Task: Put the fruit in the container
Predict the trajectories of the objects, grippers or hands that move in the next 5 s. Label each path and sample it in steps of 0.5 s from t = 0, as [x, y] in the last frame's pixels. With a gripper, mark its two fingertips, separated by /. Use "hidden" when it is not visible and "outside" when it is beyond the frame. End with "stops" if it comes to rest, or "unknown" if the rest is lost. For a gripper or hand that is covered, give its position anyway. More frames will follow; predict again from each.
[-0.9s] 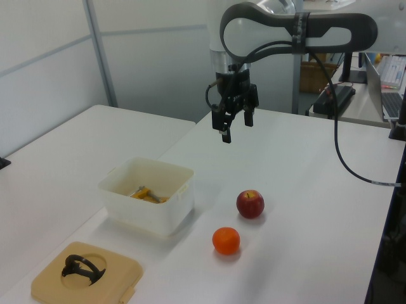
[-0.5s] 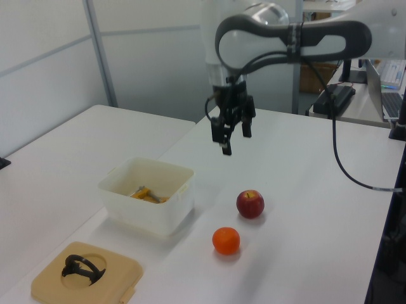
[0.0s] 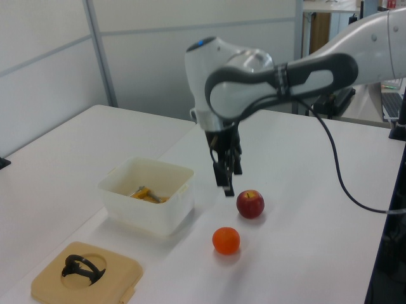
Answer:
orange: [226, 241] [226, 241] [223, 236] [206, 206] [178, 171] [164, 189] [169, 203] stops
red apple: [250, 204] [250, 204] [250, 204] [250, 204] [250, 204] [250, 204] [250, 204] [250, 204] [250, 204] [210, 172] [168, 170]
gripper: [237, 176]/[230, 196] [235, 218]/[230, 241] [234, 231]/[230, 250] [218, 195]/[212, 212] [182, 162]/[171, 177] [175, 163]/[159, 181] [222, 180]/[217, 200] [250, 183]/[246, 201] [253, 197]/[250, 214] [227, 161]/[221, 178] [168, 161]/[154, 177]

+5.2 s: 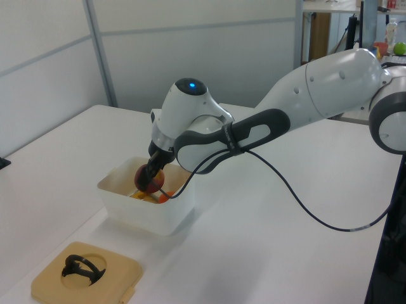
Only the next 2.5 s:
red apple: [149, 179] [136, 201] stops
gripper: [157, 172]/[142, 188] [165, 162]/[146, 177] [207, 146]/[186, 162] [238, 133]/[219, 151] [242, 128]/[223, 145] [248, 107]/[228, 120]

